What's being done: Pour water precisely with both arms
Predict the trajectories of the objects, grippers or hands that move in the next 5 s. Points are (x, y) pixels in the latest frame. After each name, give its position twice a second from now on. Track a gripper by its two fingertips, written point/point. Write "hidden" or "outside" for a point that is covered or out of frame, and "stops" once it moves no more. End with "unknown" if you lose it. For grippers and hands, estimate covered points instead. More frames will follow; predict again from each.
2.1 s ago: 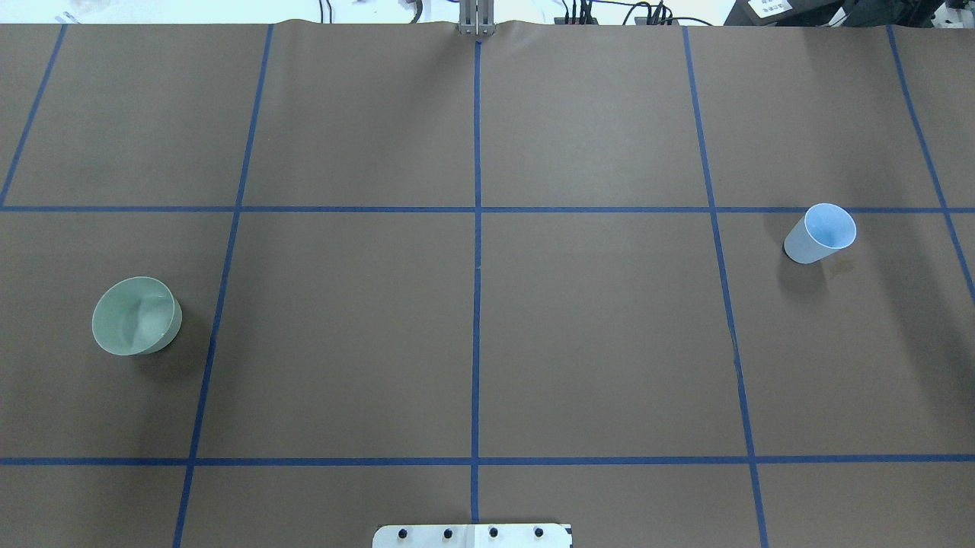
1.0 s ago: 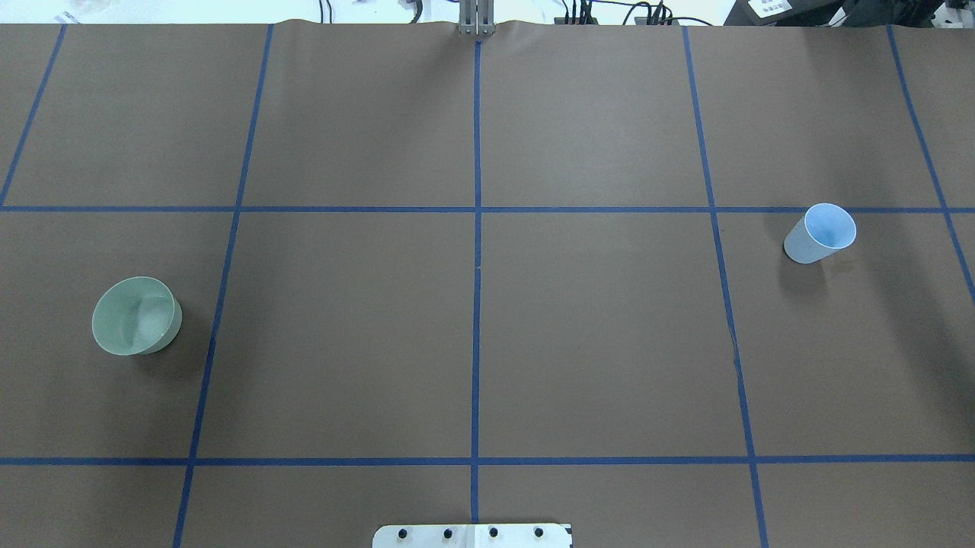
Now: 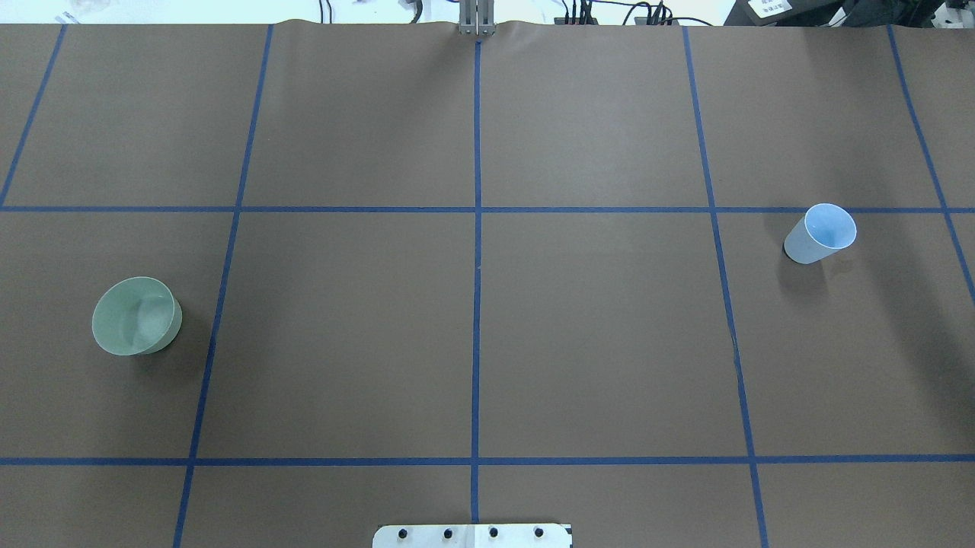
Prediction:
pale green bowl: (137, 317) (137, 317) (137, 317) (137, 317) (137, 317) (143, 319) (175, 315) (268, 269) (385, 239) (462, 248) (471, 256)
robot's left gripper: outside outside/(30, 217) (55, 270)/(114, 278) (83, 297)/(135, 306) (82, 304)/(125, 314) (102, 311)/(114, 314) (134, 310)/(135, 310) (228, 256)/(229, 256) (356, 232)/(357, 232) (428, 245)/(429, 245) (433, 249)/(445, 249)

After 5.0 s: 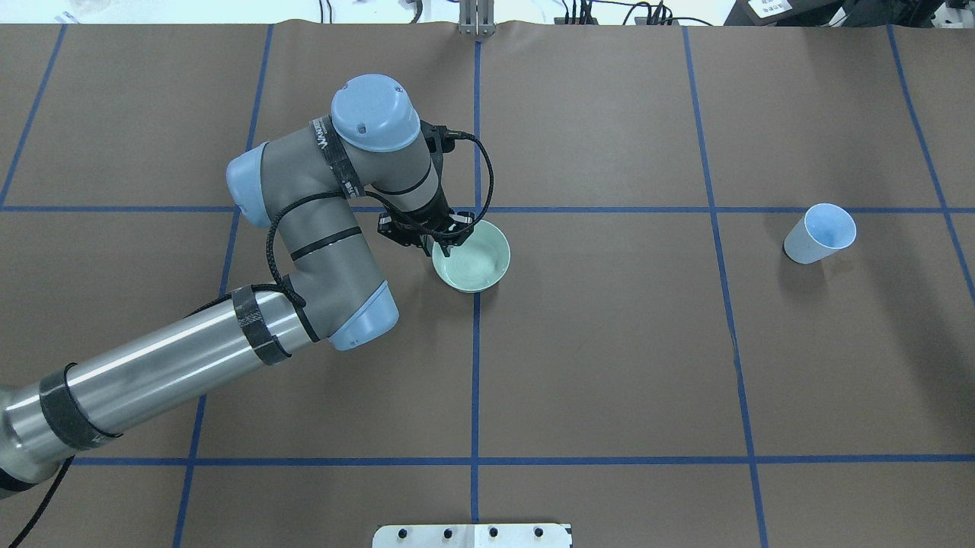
robot's left gripper: (434, 249)/(443, 250) (374, 214)/(431, 213) (213, 183)/(274, 195) (22, 116)/(82, 139) outside outside outside stops
robot's right gripper: outside outside outside (936, 129)/outside (884, 141)/(962, 157) (841, 159)/(917, 180) (798, 183)/(868, 208) (781, 210)/(842, 237) (784, 231)/(839, 259) (791, 233)/(844, 261) (809, 225)/(863, 253)

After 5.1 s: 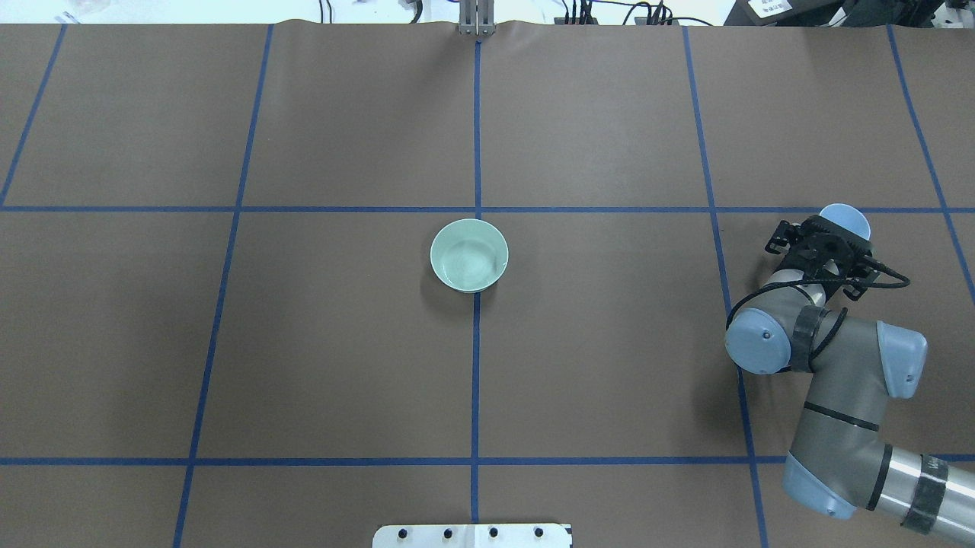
light blue cup: (833, 233) (837, 227) (841, 218) (820, 196) (775, 179) (731, 177) (669, 195) (610, 214) (576, 232) (552, 239) (539, 251)
robot's right gripper: (810, 223)/(864, 252) (817, 212)/(866, 238) (828, 204)/(871, 224) (805, 185)/(848, 200) (752, 173)/(796, 180) (706, 179)/(749, 173) (646, 210)/(683, 193) (590, 234)/(619, 204) (561, 258)/(583, 223) (533, 263)/(555, 228) (514, 274)/(537, 238)

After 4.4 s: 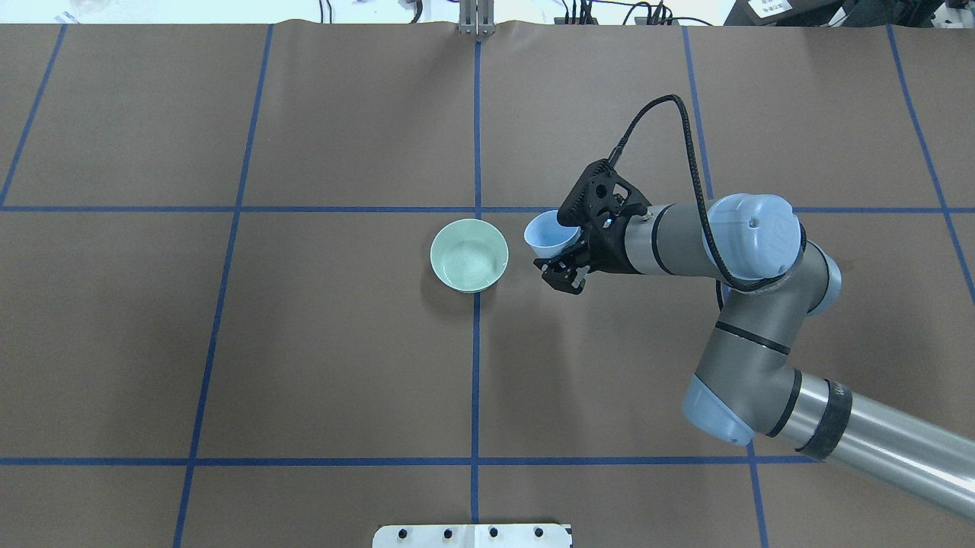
light blue cup: (554, 237) (541, 249) (528, 261) (517, 266) (509, 264) (500, 261) (496, 260) (495, 256) (492, 245) (488, 234) (512, 187)
robot's right gripper: (538, 262)/(561, 227) (516, 272)/(539, 237) (506, 278)/(529, 242) (502, 279)/(525, 244) (491, 277)/(515, 241) (482, 274)/(507, 238) (482, 275)/(506, 238) (483, 275)/(507, 238) (479, 269)/(502, 232) (471, 250)/(498, 215) (467, 210)/(500, 182)

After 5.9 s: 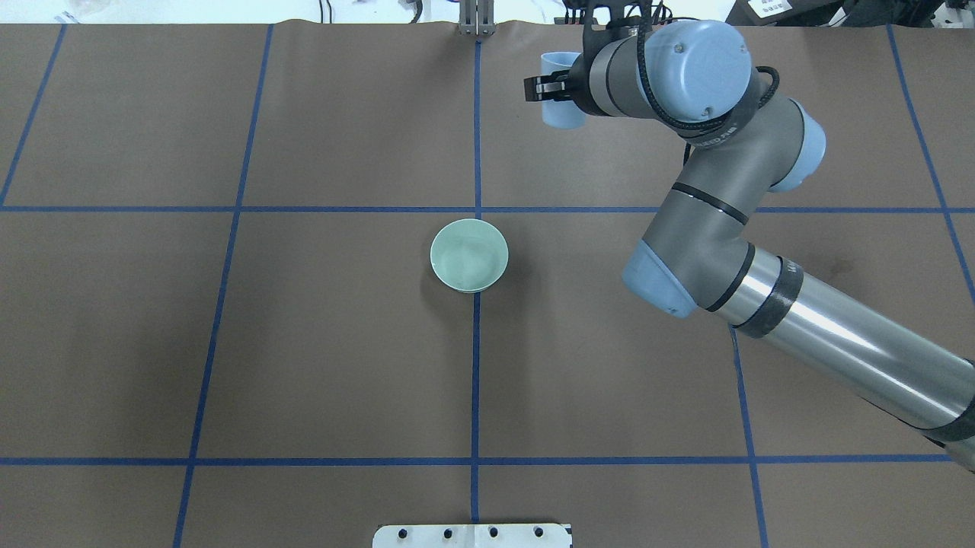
light blue cup: (562, 90) (655, 71) (780, 83) (865, 125) (862, 170) (849, 189) (833, 202) (824, 207) stops
robot's right gripper: (540, 89)/(585, 84) (639, 59)/(683, 66) (762, 72)/(807, 84) (846, 110)/(890, 126) (844, 156)/(887, 171) (833, 176)/(876, 189) (816, 188)/(857, 201) (800, 188)/(853, 207) (799, 188)/(854, 208) (830, 187)/(890, 207) (802, 176)/(866, 190)

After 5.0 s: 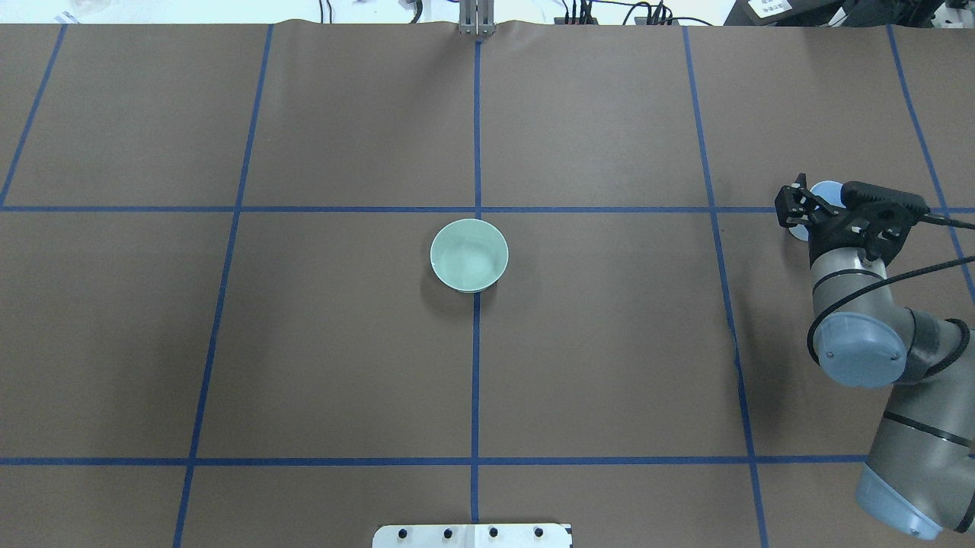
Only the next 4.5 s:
robot's left gripper: outside outside outside outside outside (19, 130)/(85, 131) (200, 190)/(262, 188) (334, 259)/(394, 256) (393, 262)/(450, 258) (405, 263)/(450, 260)
robot's right gripper: (803, 177)/(867, 191) (789, 150)/(855, 155) (862, 120)/(930, 114) outside outside outside outside outside stops

